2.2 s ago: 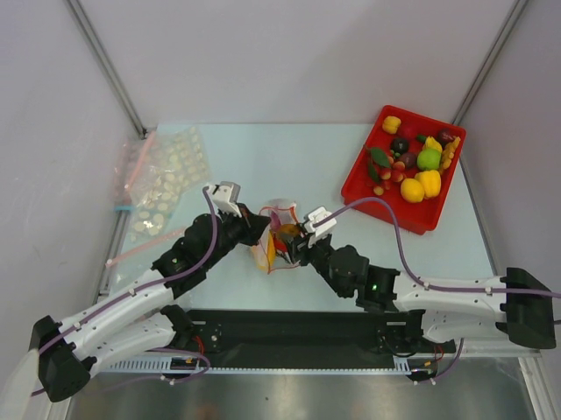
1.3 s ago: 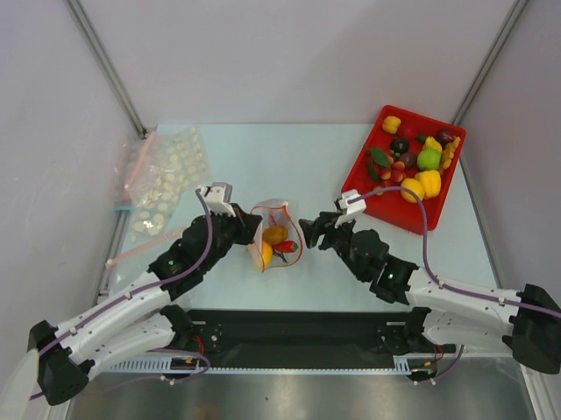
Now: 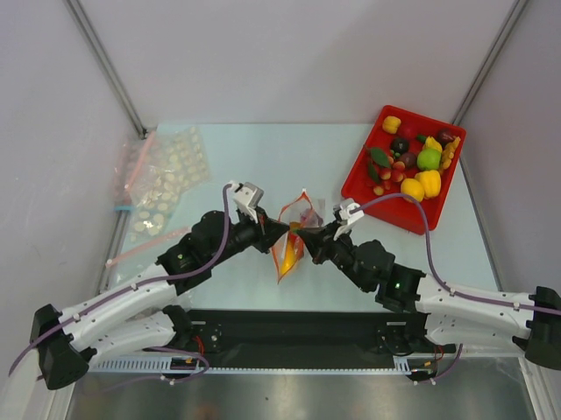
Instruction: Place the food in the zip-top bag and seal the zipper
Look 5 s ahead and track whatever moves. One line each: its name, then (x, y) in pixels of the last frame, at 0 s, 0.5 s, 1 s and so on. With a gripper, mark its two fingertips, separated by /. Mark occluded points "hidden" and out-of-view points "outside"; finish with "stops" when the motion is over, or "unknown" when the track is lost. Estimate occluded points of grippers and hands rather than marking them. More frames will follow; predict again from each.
clear zip-top bag with orange zipper: (296, 234) (303, 238) (305, 238) (304, 240) (302, 242) (302, 242) (305, 243) (308, 261) (294, 287) (279, 306) (279, 317)
brown potato: (296, 234) (306, 240) (307, 243) (307, 246) (305, 248) (305, 249) (311, 249) (317, 262) (306, 284) (292, 301) (295, 311)
yellow lemon: (288, 260) (301, 271) (300, 271) (302, 272) (305, 272) (304, 270) (305, 273) (303, 291) (285, 314) (266, 330) (260, 340)
red chili pepper: (297, 244) (305, 248) (304, 247) (305, 247) (305, 247) (305, 247) (307, 246) (309, 258) (297, 281) (284, 300) (284, 311)
purple onion: (309, 219) (308, 225) (308, 225) (310, 231) hidden hidden (311, 235) (318, 247) (309, 270) (297, 288) (303, 301)
bunch of tan longans: hidden hidden hidden hidden hidden hidden hidden (321, 281) (308, 304) (292, 318) (294, 328)
robot's left gripper: (289, 226)/(289, 226) (300, 233)/(302, 236) (301, 232)/(315, 249) (304, 231)/(320, 249) (304, 236)/(320, 253) (306, 241)/(306, 241) (304, 239)/(304, 239) (313, 259)/(313, 259) (287, 282)/(287, 282) (278, 303)/(278, 303) (276, 316)/(276, 316)
robot's right gripper: (299, 229)/(299, 229) (304, 228)/(304, 228) (303, 228)/(303, 228) (305, 226)/(306, 226) (301, 227)/(302, 226) (299, 228)/(304, 225) (322, 219)/(339, 209) (332, 237)/(353, 211) (318, 266)/(326, 230) (314, 277)/(316, 240) (307, 288)/(302, 260)

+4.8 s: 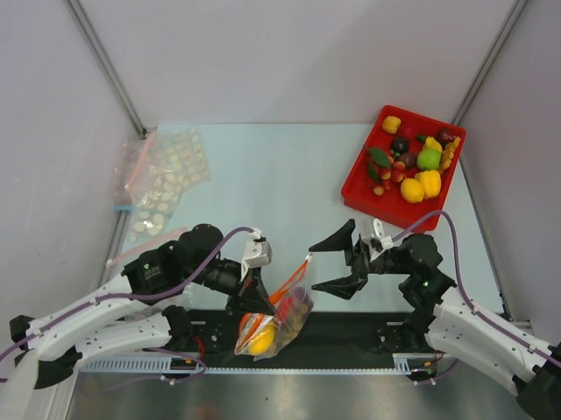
clear zip-top bag with orange zipper: (278, 315) (280, 320) (286, 307) (284, 300) (284, 298) (286, 294) (287, 289) stops
brown potato: (294, 308) (297, 314) (301, 298) (297, 288) (297, 287) (298, 283) stops
yellow lemon: (260, 339) (260, 341) (272, 320) (268, 313) (268, 312) (270, 307) (271, 302) stops
red chili pepper: (283, 309) (285, 312) (287, 298) (282, 292) (282, 291) (283, 287) (283, 282) stops
purple onion: (299, 297) (307, 305) (319, 286) (319, 283) (319, 282) (322, 279) (326, 275) (326, 273) (324, 274) (324, 276) (324, 279)
bunch of tan longans: (292, 325) (295, 331) (305, 309) (300, 310) (300, 309) (300, 305) stops
robot's left gripper: (276, 312)/(276, 312) (275, 314)/(275, 315) (277, 251)/(284, 280) (297, 229)/(309, 254) (303, 234)/(311, 251) (308, 245)/(308, 245) (309, 244)/(309, 244) (303, 242)/(308, 254) (301, 240)/(305, 250) (305, 245)/(305, 245) (302, 247)/(302, 247)
robot's right gripper: (311, 285)/(309, 249) (304, 277)/(304, 276) (300, 272)/(300, 272) (295, 263)/(295, 263) (294, 262)/(294, 262) (294, 261)/(294, 261) (300, 253)/(300, 253) (301, 249)/(301, 249) (298, 253)/(298, 253) (296, 255)/(296, 255) (300, 261)/(301, 248)

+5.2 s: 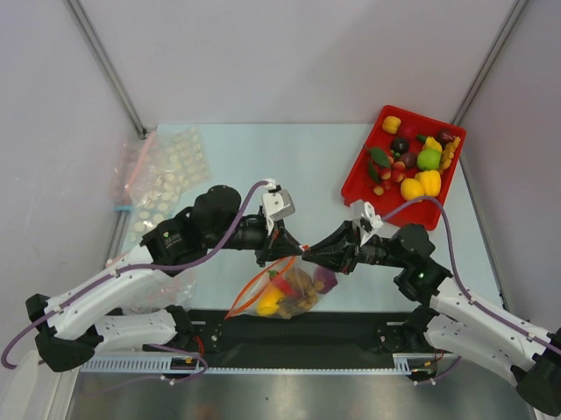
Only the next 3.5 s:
clear zip-top bag with orange zipper: (286, 288) (300, 277) (330, 254) (348, 248) (361, 230) (358, 212) (352, 206) (352, 206)
brown potato: (298, 280) (310, 272) (334, 251) (349, 248) (360, 235) (359, 218) (356, 210) (356, 210)
yellow lemon: (270, 300) (280, 288) (305, 265) (322, 253) (334, 229) (331, 210) (326, 205) (326, 205)
red chili pepper: (281, 283) (296, 273) (328, 250) (348, 240) (360, 226) (357, 203) (352, 192) (352, 192)
purple onion: (324, 280) (335, 274) (355, 255) (366, 258) (375, 254) (373, 241) (370, 234) (370, 234)
bunch of tan longans: (298, 302) (308, 295) (330, 275) (339, 270) (346, 251) (343, 234) (340, 229) (340, 229)
robot's left gripper: (302, 250)/(302, 250) (304, 249)/(304, 249) (305, 246)/(305, 246) (305, 235)/(305, 235) (319, 200)/(319, 200) (306, 177)/(324, 181) (253, 202)/(280, 208) (242, 213)/(270, 221)
robot's right gripper: (302, 256)/(302, 253) (318, 243)/(318, 243) (371, 210)/(371, 210) (401, 212)/(401, 212) (417, 213)/(417, 213) (401, 199)/(424, 217) (393, 188)/(417, 208) (385, 197)/(410, 211)

